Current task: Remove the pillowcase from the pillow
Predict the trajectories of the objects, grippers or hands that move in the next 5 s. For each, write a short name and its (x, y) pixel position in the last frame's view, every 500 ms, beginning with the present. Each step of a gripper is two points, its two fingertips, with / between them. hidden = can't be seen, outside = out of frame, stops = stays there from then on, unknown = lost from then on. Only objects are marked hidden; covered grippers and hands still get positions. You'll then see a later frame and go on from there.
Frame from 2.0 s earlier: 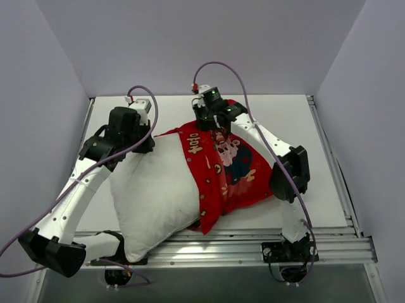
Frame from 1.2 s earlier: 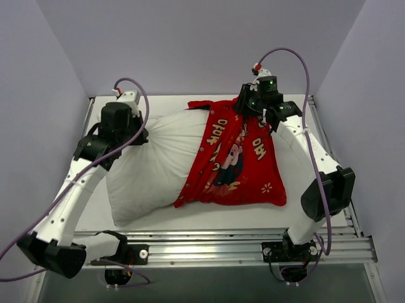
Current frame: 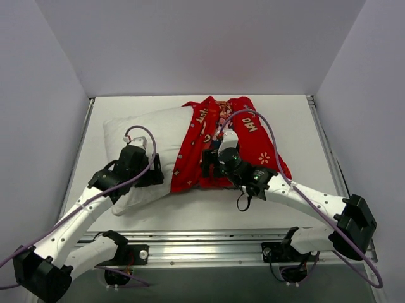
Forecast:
white pillow: (183, 151) (189, 140) (189, 138) (191, 135) (192, 133) (190, 133) (182, 135) (172, 138) (178, 138) (182, 138) (183, 138)
red patterned pillowcase: (228, 145) (233, 133) (233, 132) (234, 131) (234, 129) (231, 128) (220, 132) (205, 138) (217, 133) (223, 130) (223, 127)
robot's left gripper: (141, 178)/(163, 176) (152, 168)/(173, 170) (155, 177)/(176, 176) (164, 171)/(173, 170) (171, 167)/(171, 167) (168, 164)/(168, 164) (154, 158)/(154, 158) (137, 158)/(138, 158) (161, 162)/(161, 162) (162, 163)/(162, 163) (159, 160)/(159, 160)
robot's right gripper: (202, 165)/(219, 161) (215, 144)/(232, 143) (211, 159)/(227, 156) (202, 167)/(219, 162) (200, 170)/(217, 166) (212, 166)/(214, 166) (252, 146)/(252, 146) (251, 144)/(252, 144) (204, 168)/(219, 166) (201, 162)/(209, 161) (229, 148)/(229, 148)

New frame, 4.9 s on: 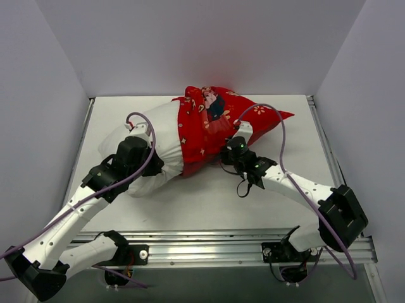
white pillow: (183, 137) (181, 142) (184, 158) (187, 168) (187, 171) (186, 175) (185, 175) (183, 170) (178, 163) stops
red patterned pillowcase: (221, 126) (234, 132) (235, 142) (243, 155) (242, 157) (239, 159) (249, 159) (260, 158) (259, 157) (253, 166) (251, 168)
robot's left gripper: (161, 162)/(161, 162) (134, 144)/(134, 144) (117, 169)/(135, 165) (137, 146)/(157, 141) (173, 148)/(186, 146) (181, 153)/(181, 153) (170, 153)/(170, 153) (138, 144)/(138, 144) (150, 137)/(150, 137) (155, 147)/(177, 149) (172, 189)/(195, 190)
robot's right gripper: (223, 151)/(223, 151) (277, 137)/(277, 137) (282, 131)/(291, 137) (265, 116)/(285, 123) (229, 130)/(250, 131) (205, 129)/(225, 123) (251, 121)/(251, 121) (279, 105)/(279, 106) (275, 118)/(276, 119) (251, 125)/(270, 130) (238, 160)/(260, 163)

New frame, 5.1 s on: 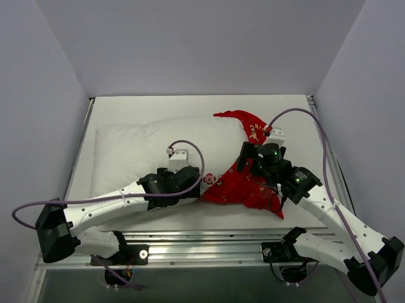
white pillow: (176, 163) (181, 144) (181, 141) (176, 139) (162, 134) (155, 134) (153, 138) (150, 145) (147, 151) stops
red patterned pillowcase: (251, 169) (249, 147) (248, 143) (252, 140) (270, 133) (303, 128) (299, 124) (292, 148) (287, 169) (288, 176) (289, 176)
robot's left gripper: (172, 186)/(195, 186) (188, 165)/(188, 165) (190, 161)/(190, 161) (187, 159)/(187, 159) (138, 129)/(138, 129) (128, 116)/(128, 116) (128, 122)/(128, 122) (102, 133)/(127, 126) (91, 149)/(118, 142) (74, 151)/(104, 145) (47, 164)/(79, 155)
robot's right gripper: (237, 161)/(259, 163) (225, 174)/(246, 173) (211, 177)/(231, 177) (225, 173)/(225, 173) (286, 140)/(286, 140) (315, 59)/(315, 59) (303, 48)/(303, 48) (338, 54)/(338, 54) (353, 100)/(366, 113) (352, 86)/(376, 107) (370, 121)/(402, 139)

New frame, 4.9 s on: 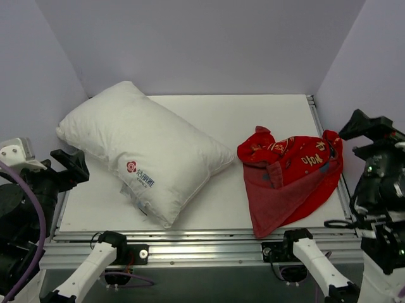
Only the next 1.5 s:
robot's left gripper: (50, 160)/(82, 152) (40, 176)/(72, 167) (47, 180)/(77, 170) (45, 181)/(74, 169)
robot's right gripper: (357, 110)/(388, 128) (393, 158)/outside (387, 167)/outside (377, 165)/outside

